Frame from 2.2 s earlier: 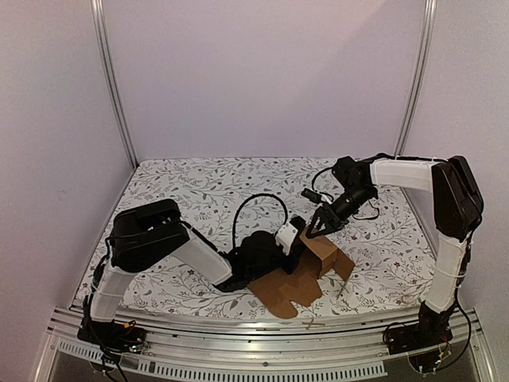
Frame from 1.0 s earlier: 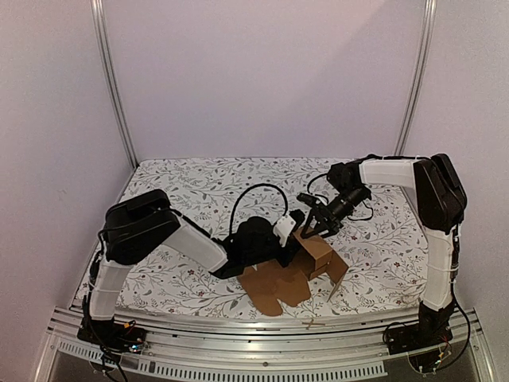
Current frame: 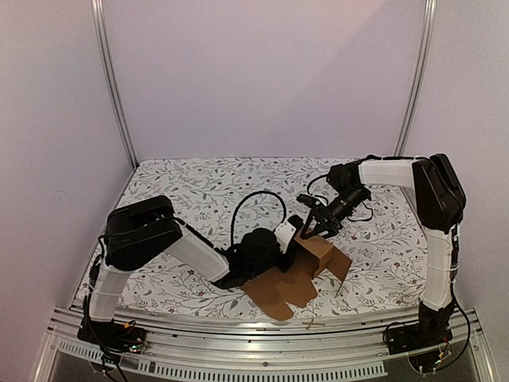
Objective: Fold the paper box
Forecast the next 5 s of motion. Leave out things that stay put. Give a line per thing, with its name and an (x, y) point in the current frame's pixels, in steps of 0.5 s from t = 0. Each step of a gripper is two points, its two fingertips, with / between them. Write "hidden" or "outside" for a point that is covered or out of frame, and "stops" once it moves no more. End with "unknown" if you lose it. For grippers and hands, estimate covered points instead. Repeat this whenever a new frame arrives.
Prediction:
brown cardboard box: (300, 271) (300, 270) (300, 270) (300, 270) (300, 270) (296, 270) (284, 268) (281, 270) stops
robot's left gripper: (292, 235)/(302, 243) (282, 236)/(294, 247) (272, 247)/(282, 257) (266, 198)/(292, 217) (298, 207)/(318, 224) (280, 230)/(297, 243) (246, 229)/(267, 243) (262, 212)/(279, 224) (267, 225)/(281, 235) stops
robot's right gripper: (303, 237)/(310, 242) (299, 229)/(309, 234) (299, 231)/(309, 237) (338, 207)/(347, 207) (367, 267)/(373, 247) (337, 260)/(341, 240) (319, 246)/(324, 227) (322, 244)/(324, 225) (324, 246)/(322, 227) (325, 237)/(323, 219) (315, 236)/(314, 217)

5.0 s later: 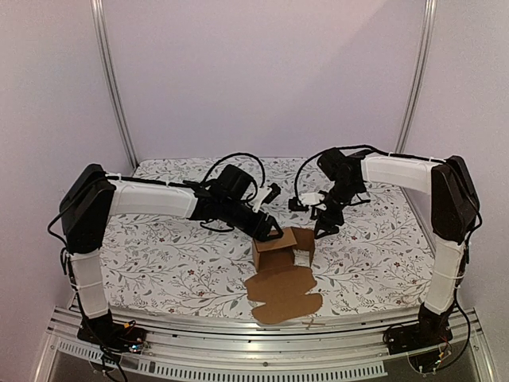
brown cardboard box: (281, 271) (273, 270) (274, 271) (276, 271) (276, 268) (274, 265) (273, 260) (272, 255) (265, 244) (258, 242) (257, 247)
robot's left gripper: (268, 228)/(281, 235) (267, 229)/(280, 234) (267, 231)/(279, 235) (267, 231)/(279, 234) (270, 227)/(281, 228) (268, 225)/(278, 225) (266, 220)/(274, 218) (263, 215)/(272, 211) (255, 211)/(263, 205) (245, 224)/(253, 217) (247, 230)/(254, 224)
robot's right gripper: (314, 238)/(313, 220) (308, 256)/(306, 241) (297, 248)/(296, 233) (295, 259)/(297, 244) (288, 246)/(293, 235) (284, 246)/(290, 232) (278, 241)/(282, 226) (275, 236)/(281, 225) (266, 226)/(273, 217) (262, 231)/(270, 221) (265, 234)/(274, 227)

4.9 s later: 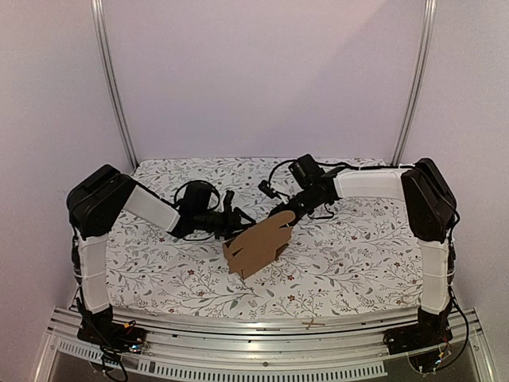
brown cardboard box: (257, 247) (256, 251) (260, 262) (271, 286) (273, 294) (273, 294) (273, 294) (270, 293) (262, 283) (265, 268) (272, 268)
robot's left gripper: (247, 230)/(255, 223) (224, 198)/(239, 196) (186, 204)/(202, 205) (187, 237)/(202, 240) (221, 232)/(239, 241) (214, 239)/(235, 250) (177, 236)/(199, 239) (173, 233)/(197, 233) (179, 225)/(202, 230) (209, 192)/(233, 200) (229, 219)/(249, 226)
robot's right gripper: (264, 229)/(273, 222) (279, 227)/(289, 221) (266, 233)/(267, 217) (307, 319)/(297, 298) (311, 266)/(310, 231) (299, 263)/(298, 226) (304, 281)/(294, 245) (289, 310)/(288, 308) (267, 289)/(267, 288) (284, 273)/(280, 264) (327, 195)/(336, 174)

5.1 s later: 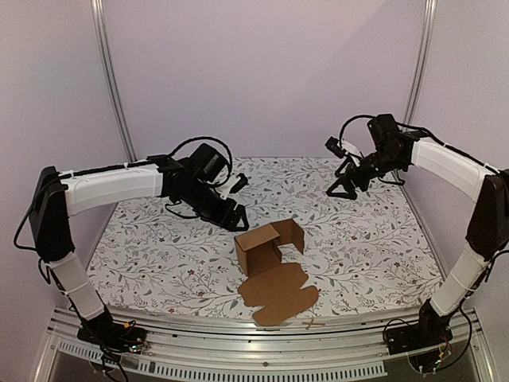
robot's left gripper: (229, 223)/(248, 229) (231, 234)/(248, 239) (234, 238)/(250, 242) (236, 241)/(252, 244) (235, 238)/(249, 240) (236, 239)/(249, 240) (236, 239)/(250, 240) (238, 239)/(250, 239) (239, 238)/(252, 238) (242, 237)/(254, 236) (242, 236)/(253, 233)
robot's right gripper: (327, 195)/(335, 176) (304, 231)/(308, 217) (297, 246)/(298, 230) (288, 246)/(288, 228) (284, 251)/(283, 231) (306, 214)/(306, 196) (299, 226)/(301, 211) (290, 247)/(287, 231) (285, 247)/(283, 232) (278, 248)/(279, 236) (276, 247)/(279, 237)

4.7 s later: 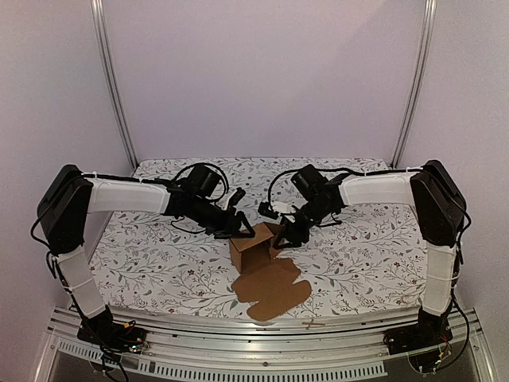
brown cardboard box: (266, 267) (262, 268) (259, 267) (257, 266) (255, 263) (251, 259) (240, 259) (232, 261) stops
robot's left gripper: (242, 237)/(253, 235) (244, 236)/(255, 232) (246, 233)/(255, 228) (247, 232)/(255, 226) (246, 229)/(254, 221) (247, 221)/(252, 210) (237, 218)/(247, 210) (214, 225)/(230, 220) (190, 228)/(207, 226) (199, 240)/(213, 239) (203, 241)/(216, 239)
robot's right gripper: (275, 248)/(277, 237) (272, 247)/(276, 237) (268, 252)/(274, 240) (264, 245)/(268, 238) (261, 242)/(265, 236) (255, 240)/(260, 232) (252, 234)/(256, 229) (246, 230)/(250, 225) (264, 222)/(275, 205) (266, 182)/(272, 170) (251, 247)/(249, 229)

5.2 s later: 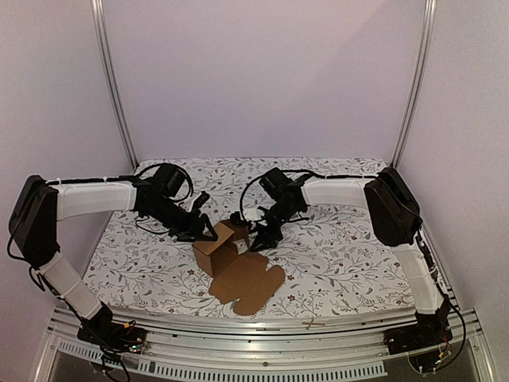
brown cardboard box: (234, 263) (234, 259) (236, 258) (238, 259) (234, 267) (232, 269) (233, 269) (230, 267) (226, 264) (223, 260) (222, 258)
robot's left gripper: (205, 241)/(217, 238) (204, 239)/(215, 236) (206, 237)/(216, 235) (211, 238)/(219, 236) (212, 236)/(220, 234) (212, 237)/(220, 234) (214, 236)/(221, 233) (214, 234)/(221, 229) (214, 230)/(219, 223) (214, 227)/(219, 219) (216, 220)/(219, 210)
robot's right gripper: (253, 250)/(250, 232) (256, 246)/(249, 227) (268, 198)/(266, 180) (247, 230)/(242, 212) (247, 245)/(241, 232) (248, 247)/(244, 235) (242, 255)/(242, 244) (238, 246)/(239, 238) (231, 247)/(234, 239) (226, 242)/(230, 235) (224, 238)/(229, 232)

